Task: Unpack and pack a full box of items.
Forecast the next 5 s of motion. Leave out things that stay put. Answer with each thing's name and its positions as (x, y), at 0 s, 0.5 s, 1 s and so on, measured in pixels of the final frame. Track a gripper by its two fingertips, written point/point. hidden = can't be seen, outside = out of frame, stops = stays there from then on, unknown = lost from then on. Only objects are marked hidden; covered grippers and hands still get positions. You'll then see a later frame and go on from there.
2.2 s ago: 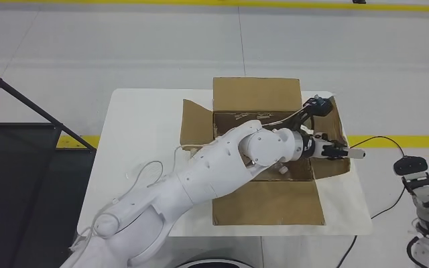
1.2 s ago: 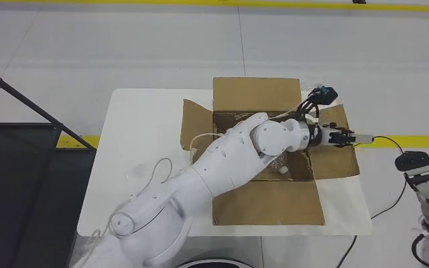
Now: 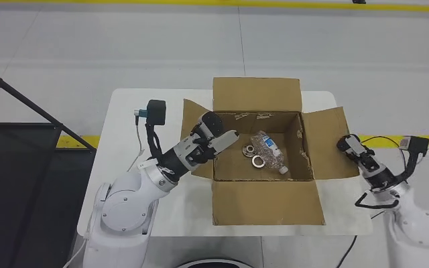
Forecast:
cardboard box: (263, 147) (263, 147) (249, 145) (236, 142) (227, 139) (221, 138) stops
clear plastic bottle: (269, 152) (269, 152) (259, 151) (250, 148) (241, 146) (236, 143) stops
metal flange: (249, 151) (249, 151) (240, 148) (232, 146) (224, 144) (218, 142) (217, 142) (217, 142) hidden (217, 142) (217, 142)
metal ring: (258, 161) (258, 161) (248, 160) (238, 157) (231, 155) (226, 153) stops
robot's left gripper: (216, 116)/(236, 135) (216, 116)/(236, 135) (194, 110)/(213, 126) (172, 116)/(187, 134) (160, 125)/(171, 148) (152, 132)/(159, 156) (114, 133)/(112, 147) (115, 132)/(113, 145) (81, 122)/(66, 125) (78, 126)/(60, 130) (78, 126)/(60, 130)
robot's right gripper: (349, 137)/(343, 137) (327, 146)/(325, 149) (304, 151)/(306, 152) (286, 147)/(293, 147) (273, 135)/(287, 136) (266, 127)/(278, 126) (231, 141)/(253, 116) (227, 142)/(249, 118) (191, 140)/(224, 121) (206, 143)/(239, 128) (215, 144)/(248, 133)

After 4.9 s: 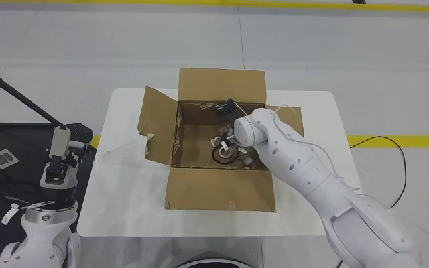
clear plastic bottle: (235, 143) (233, 143) (227, 138) (212, 141) (204, 146) (203, 146) (202, 146) (198, 147) (199, 144) (201, 135) (203, 130)
robot's right gripper: (213, 143)/(246, 131) (215, 146)/(247, 135) (221, 140)/(237, 135) (212, 129)/(227, 122) (224, 127)/(226, 126) (197, 149)/(221, 133) (192, 154)/(214, 137) (189, 156)/(211, 138) (195, 153)/(210, 140) (200, 140)/(205, 136) (201, 134)/(207, 130)

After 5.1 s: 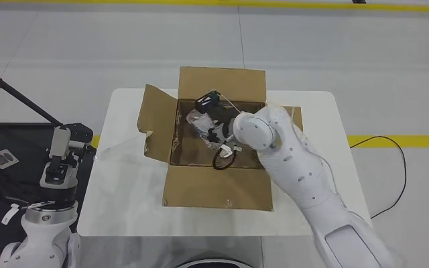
clear plastic bottle: (204, 129) (231, 112) (283, 105) (322, 120) (322, 135) (325, 142) (332, 146) hidden (336, 147) stops
robot's right gripper: (203, 134)/(209, 131) (216, 115)/(221, 110) (276, 97)/(283, 96) (318, 123)/(325, 124) (317, 141)/(323, 142) (308, 139)/(338, 146) (294, 101)/(337, 100) (214, 129)/(248, 105) (203, 147)/(225, 129) (207, 143)/(222, 134) (210, 142)/(222, 134)

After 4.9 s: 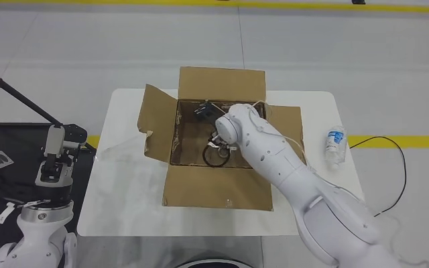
robot's left gripper: (72, 127)/(55, 128) (72, 127)/(55, 128) (72, 127)/(55, 128) (72, 127)/(55, 128) (80, 130)/(80, 126) (129, 138)/(146, 132) (143, 137)/(151, 136) (145, 141)/(147, 141) (147, 144)/(147, 144) (146, 151)/(147, 151) (147, 155)/(148, 155)
robot's right gripper: (210, 142)/(221, 135) (209, 141)/(222, 133) (206, 136)/(220, 127) (214, 127)/(214, 127) (206, 124)/(216, 119) (207, 125)/(224, 117) (212, 130)/(229, 121) (210, 137)/(226, 128) (207, 138)/(223, 128) (208, 143)/(224, 134) (209, 142)/(221, 135)

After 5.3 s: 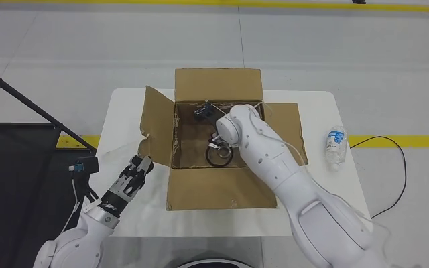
metal flange: (217, 141) (217, 141) (216, 139) (216, 133) (215, 129) (261, 129) (318, 131) (318, 160) (311, 172) (309, 175) hidden
robot's left gripper: (148, 155)/(148, 155) (150, 156)/(150, 156) (150, 156)/(150, 156) (148, 155)/(152, 154) (127, 153)/(144, 152) (122, 138)/(124, 137) stops
robot's right gripper: (209, 142)/(221, 134) (209, 144)/(220, 136) (212, 142)/(217, 139) (207, 132)/(212, 128) (210, 128)/(215, 124) (251, 107)/(258, 105) (316, 127)/(324, 128) (317, 160)/(325, 162) (308, 170)/(315, 172) (298, 166)/(323, 173) (291, 108)/(337, 108)

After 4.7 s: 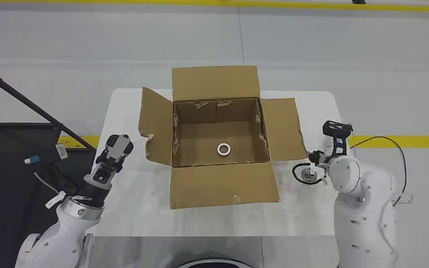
metal ring: (224, 149) (224, 149) (224, 149) (224, 149) (224, 149) (223, 148) (221, 140) (219, 132) (257, 131) (293, 142) (325, 172)
robot's right gripper: (301, 151)/(335, 159) (240, 105)/(281, 91) (217, 123)/(219, 122) (218, 140)/(225, 135) (220, 147)/(231, 139) (221, 149)/(232, 142) (226, 146)/(227, 146) (221, 129)/(221, 129) (246, 124)/(247, 124) (312, 140)/(313, 140) (339, 173)/(340, 174)

